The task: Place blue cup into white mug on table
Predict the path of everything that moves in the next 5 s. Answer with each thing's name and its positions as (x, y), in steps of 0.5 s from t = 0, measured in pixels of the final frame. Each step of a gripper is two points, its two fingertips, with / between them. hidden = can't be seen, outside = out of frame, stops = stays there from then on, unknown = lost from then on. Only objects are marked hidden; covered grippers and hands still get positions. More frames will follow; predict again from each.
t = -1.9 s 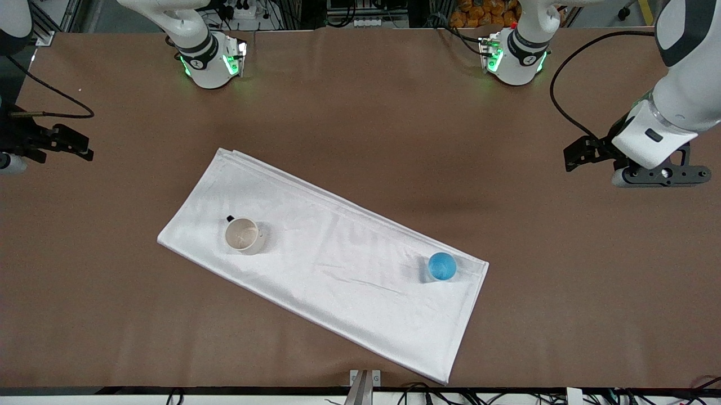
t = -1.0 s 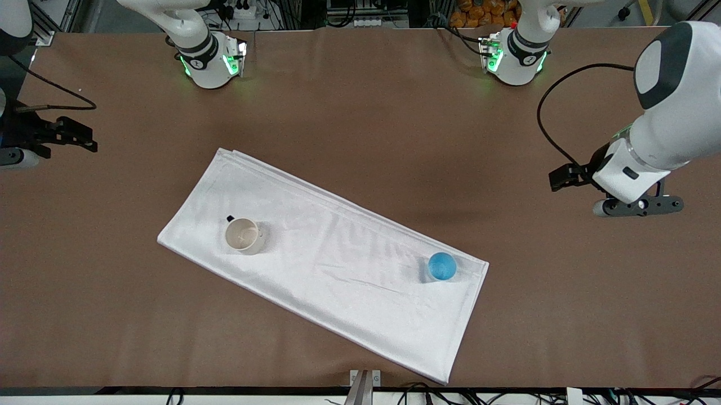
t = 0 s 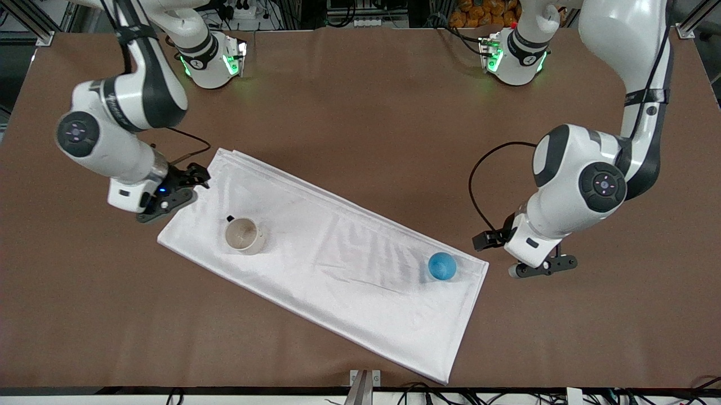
white mug: (243, 235) (243, 235) (243, 235) (243, 235) (243, 235) (243, 240) (241, 238) (233, 210) (271, 173) (328, 165) (361, 159)
blue cup: (442, 267) (442, 267) (442, 267) (442, 267) (442, 267) (444, 265) (451, 255) (470, 231) (485, 203) (482, 187) (480, 184)
robot's left gripper: (480, 248)/(514, 242) (461, 271)/(492, 263) (442, 272)/(472, 265) (439, 269)/(468, 263) (444, 267)/(454, 263) (451, 269)/(453, 269) (459, 255)/(461, 254) (486, 232)/(488, 231) (494, 204)/(496, 203) (493, 186)/(495, 185) (490, 184)/(492, 184)
robot's right gripper: (173, 202)/(205, 186) (193, 222)/(219, 200) (206, 233)/(229, 211) (215, 235)/(238, 214) (218, 240)/(241, 219) (227, 237)/(240, 226) (231, 229)/(233, 227) (225, 193)/(228, 191) (251, 142)/(254, 141) (322, 150)/(325, 149) (352, 144)/(355, 142)

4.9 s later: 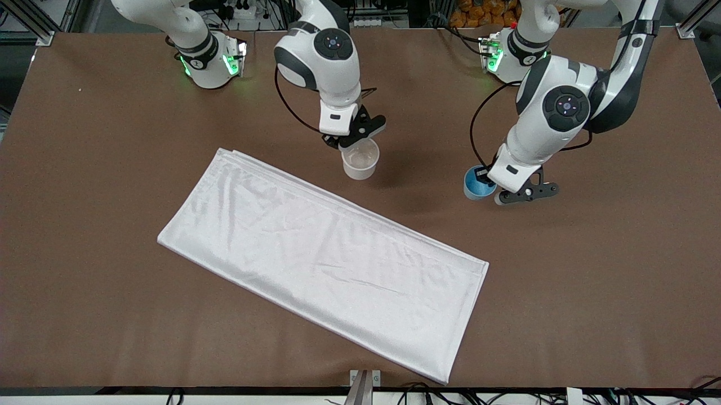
white mug: (359, 159) (368, 162) (375, 162) (379, 161) stops
blue cup: (480, 183) (480, 188) (483, 195) (486, 204) (477, 203) (461, 197) (448, 190) (425, 179) (395, 161) (382, 158) hidden
robot's left gripper: (490, 184)/(492, 184) (492, 187)/(493, 187) (494, 195)/(495, 194) (496, 204)/(498, 203) (488, 203)/(490, 203) (469, 196)/(471, 196) (459, 189)/(460, 188) (435, 177)/(437, 176) (403, 156)/(404, 156) (391, 150)/(392, 149) (382, 157)/(389, 152)
robot's right gripper: (347, 147)/(349, 146) (357, 155)/(359, 154) (366, 148)/(368, 147) (367, 152)/(369, 151) (369, 155)/(372, 153) (358, 157)/(379, 149) (344, 139)/(371, 130) (242, 122)/(280, 110) (134, 139)/(177, 128) (84, 151)/(128, 145) (65, 151)/(108, 147)

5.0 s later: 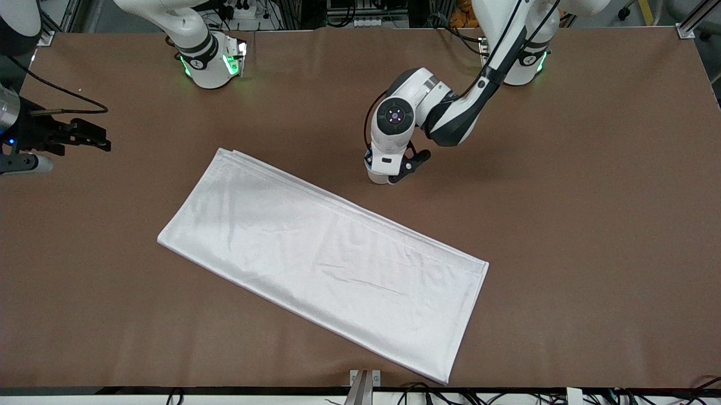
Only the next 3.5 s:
robot's left gripper: (382, 157)/(389, 152) (380, 172)/(404, 155) (461, 225)/(492, 208) (539, 231)/(577, 224) (574, 191)/(617, 187) (582, 166)/(628, 165) (583, 153)/(630, 155) (581, 153)/(627, 156)
robot's right gripper: (65, 151)/(108, 147) (52, 154)/(95, 151) (32, 155)/(76, 152) (0, 150)/(45, 150) (10, 153)/(55, 151) (10, 153)/(55, 151) (9, 159)/(54, 157) (7, 159)/(52, 158)

